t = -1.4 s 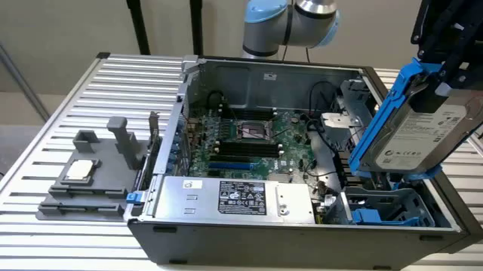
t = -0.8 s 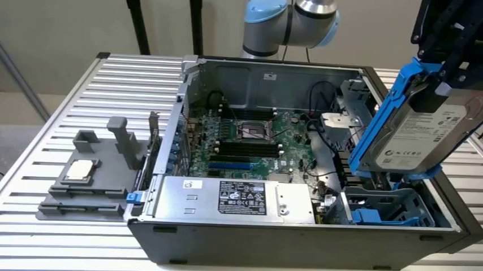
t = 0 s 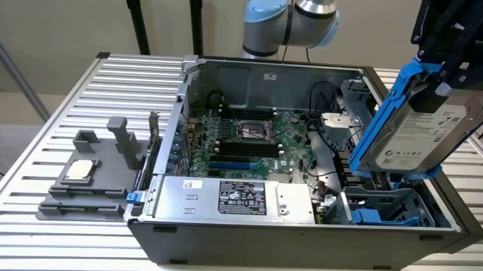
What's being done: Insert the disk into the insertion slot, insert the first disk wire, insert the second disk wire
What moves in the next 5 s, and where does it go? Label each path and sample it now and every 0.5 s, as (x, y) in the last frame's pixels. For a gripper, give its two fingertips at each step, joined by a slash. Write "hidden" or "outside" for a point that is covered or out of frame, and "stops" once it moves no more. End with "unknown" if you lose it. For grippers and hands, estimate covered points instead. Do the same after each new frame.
hard disk in blue caddy: (417, 128) (424, 132) (431, 136) (433, 144) (431, 154) (428, 159) (425, 162) (423, 165) (421, 167) (419, 168) (418, 169)
gripper: (413, 73)/(424, 85) (417, 70)/(426, 82) (423, 76)/(433, 88) (426, 87)/(436, 100) (422, 93)/(432, 106) (417, 97)/(427, 110) (414, 100)/(423, 113) (412, 102)/(421, 114) (409, 104)/(419, 117) stops

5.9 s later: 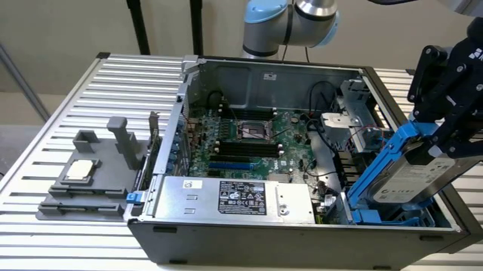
hard disk in blue caddy: (414, 172) (413, 173) (412, 174) (411, 174) (411, 174) (410, 174) (409, 176) (400, 187) (389, 202) (378, 216) (371, 224)

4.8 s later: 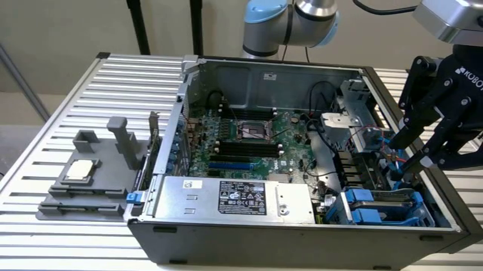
gripper: (394, 112)/(406, 128) (394, 112)/(406, 128) (394, 112)/(406, 128) (397, 111)/(408, 128) (403, 113)/(414, 129) (405, 115)/(416, 131) (405, 118)/(416, 133) (400, 119)/(411, 134) (395, 120)/(405, 134) (390, 121)/(400, 135) (386, 122)/(396, 135)

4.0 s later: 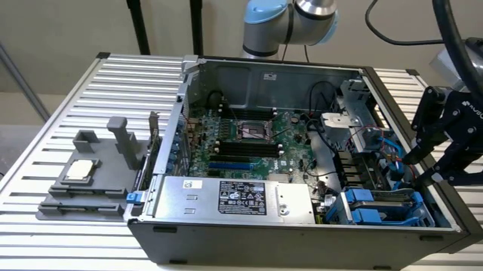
gripper: (395, 120)/(405, 134) (390, 121)/(400, 135) (386, 122)/(396, 135) (380, 119)/(390, 133) (378, 115)/(391, 135) (380, 119)/(394, 138) (380, 121)/(394, 141) (378, 121)/(392, 141) (381, 122)/(395, 142) (386, 126)/(401, 147) (392, 129)/(407, 151)

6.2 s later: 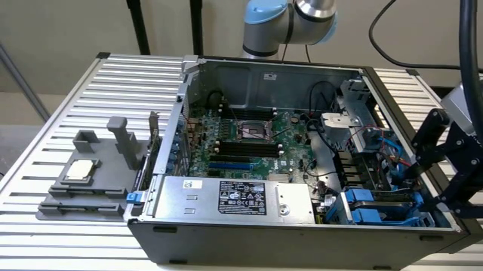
gripper: (392, 131)/(406, 152) (391, 131)/(404, 152) (389, 131)/(403, 152) (387, 130)/(401, 152) (385, 129)/(399, 150) (385, 128)/(398, 149) (386, 127)/(398, 148) (386, 126)/(399, 147) (387, 126)/(400, 147) (388, 130)/(397, 144) (389, 131)/(397, 144)

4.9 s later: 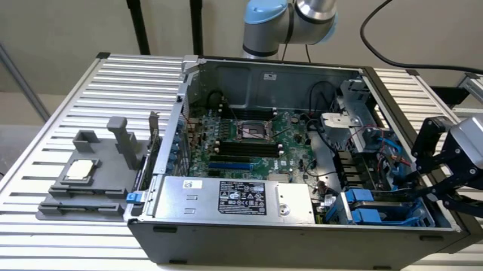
blue disk wire: (395, 170) (395, 170) (395, 170) (394, 170) (391, 170) (386, 170) (384, 170) (385, 170) (387, 171) stops
gripper: (389, 131)/(397, 144) (390, 133)/(395, 142) (390, 134)/(394, 141) (390, 136)/(392, 139) (385, 137)/(387, 140) (380, 138)/(382, 141) (379, 138)/(381, 141) (380, 139)/(382, 142) (381, 140)/(383, 143) stops

